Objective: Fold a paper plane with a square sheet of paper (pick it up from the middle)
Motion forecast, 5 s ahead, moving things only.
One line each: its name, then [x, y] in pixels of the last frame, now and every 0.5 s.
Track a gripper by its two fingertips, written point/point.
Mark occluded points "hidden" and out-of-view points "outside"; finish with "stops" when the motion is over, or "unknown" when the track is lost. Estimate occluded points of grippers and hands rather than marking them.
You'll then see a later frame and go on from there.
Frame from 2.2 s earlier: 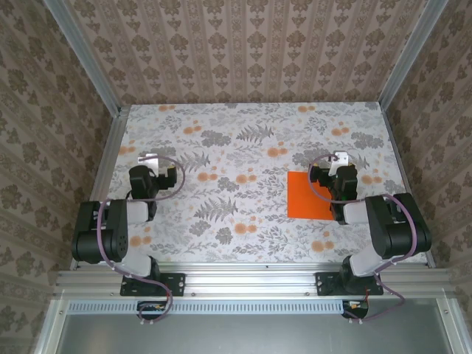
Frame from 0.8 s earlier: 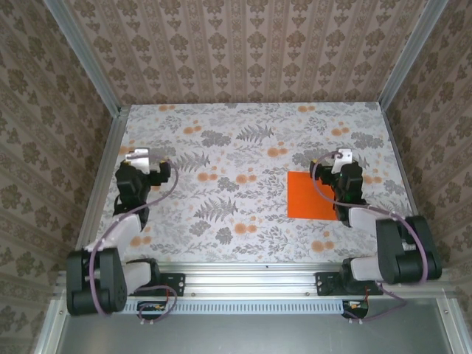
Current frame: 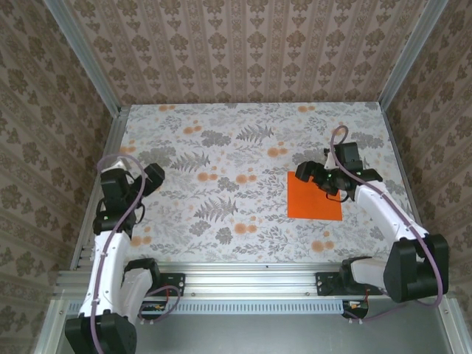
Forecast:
orange square sheet of paper: [314, 195] [314, 195] [313, 195] [296, 192] [291, 191] [286, 193] [274, 194] [269, 195] stops
robot's left gripper: [137, 184]/[156, 168] [193, 193]/[217, 188] [198, 191]/[223, 189] [182, 194]/[207, 190] [183, 197]/[207, 191] [195, 195]/[218, 189] [205, 193]/[228, 188] [208, 189]/[230, 183] stops
robot's right gripper: [298, 174]/[316, 183] [287, 187]/[307, 193] [284, 194]/[304, 198] [263, 192]/[283, 195] [277, 179]/[299, 182] [272, 194]/[293, 194] [253, 195]/[274, 196] [260, 190]/[285, 186] [257, 192]/[282, 187] [256, 198]/[280, 193] [255, 199]/[279, 194]

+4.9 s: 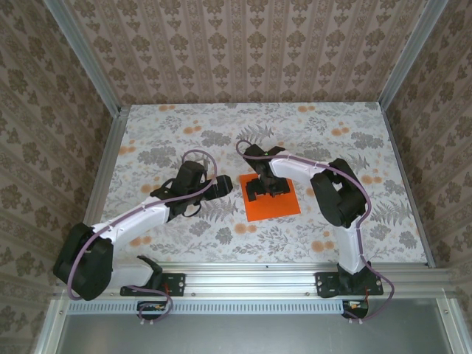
robot's left gripper: [206, 189]/[228, 183] [206, 190]/[228, 184] [204, 191]/[227, 186] [204, 190]/[226, 185] [204, 190]/[226, 185] [204, 190]/[226, 185] [204, 191]/[226, 186] [204, 191]/[226, 186] [203, 192]/[226, 187] [205, 190]/[228, 186] [216, 189]/[237, 187]
robot's right gripper: [255, 199]/[279, 194] [255, 199]/[279, 194] [257, 198]/[282, 193] [258, 198]/[281, 193] [260, 198]/[281, 194] [258, 198]/[281, 192] [257, 198]/[279, 193] [260, 197]/[276, 194] [247, 182]/[257, 182] [253, 187]/[263, 191] [264, 193]/[278, 197]

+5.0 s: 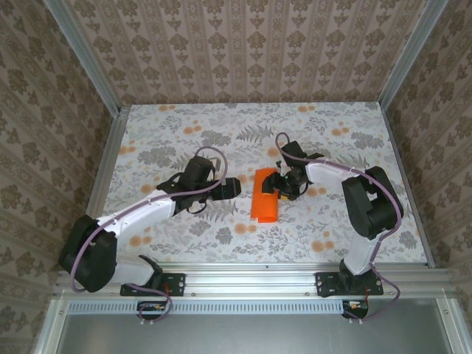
robot's left gripper: [216, 189]/[237, 187] [222, 190]/[238, 189] [227, 189]/[242, 187] [229, 189]/[243, 188] [230, 188]/[244, 187] [230, 189]/[244, 187] [232, 188]/[245, 187] [239, 189]/[247, 188] [254, 190]/[254, 190] [262, 192]/[262, 192] [261, 196]/[261, 196]

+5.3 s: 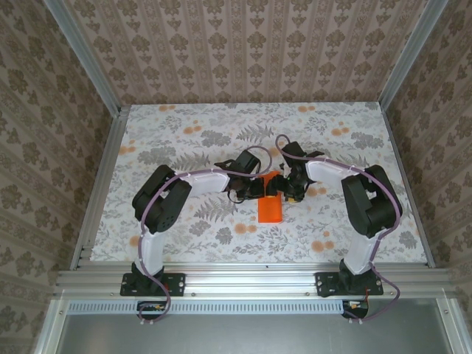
robot's right gripper: [270, 196]/[286, 200] [276, 185]/[282, 187] [276, 188]/[281, 190] [274, 187]/[278, 190] [272, 189]/[276, 192] [275, 198]/[279, 200] [277, 200]/[281, 203] [278, 201]/[282, 204] [279, 206]/[283, 209] [279, 211]/[283, 214] [277, 212]/[282, 215]

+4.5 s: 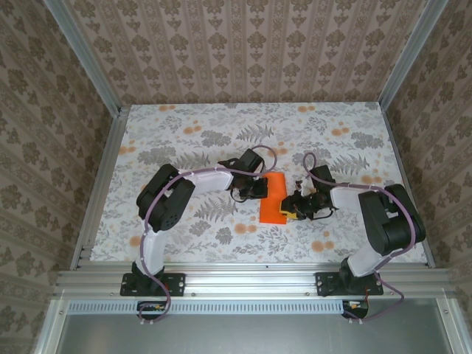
robot's right gripper: [279, 211]/[283, 214] [277, 212]/[282, 214] [279, 217]/[284, 220] [278, 222]/[283, 225] [277, 210]/[282, 212] [280, 208]/[284, 211] [279, 192]/[284, 194] [280, 195]/[284, 198] [279, 190]/[284, 192] [279, 185]/[284, 187] [279, 184]/[284, 187]

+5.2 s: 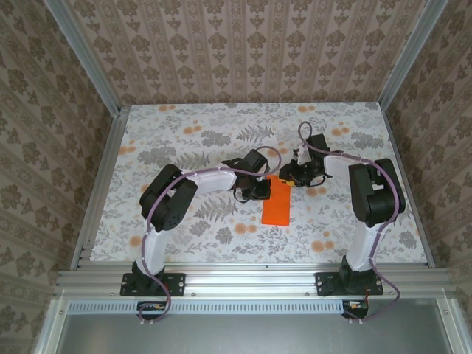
robot's right gripper: [278, 179]/[283, 181] [279, 179]/[284, 182] [279, 176]/[284, 179] [282, 168]/[287, 172] [283, 178]/[288, 181] [285, 175]/[289, 179] [286, 177]/[291, 180] [284, 187]/[289, 191] [283, 194]/[288, 198] [280, 201]/[285, 205] [279, 211]/[285, 215]

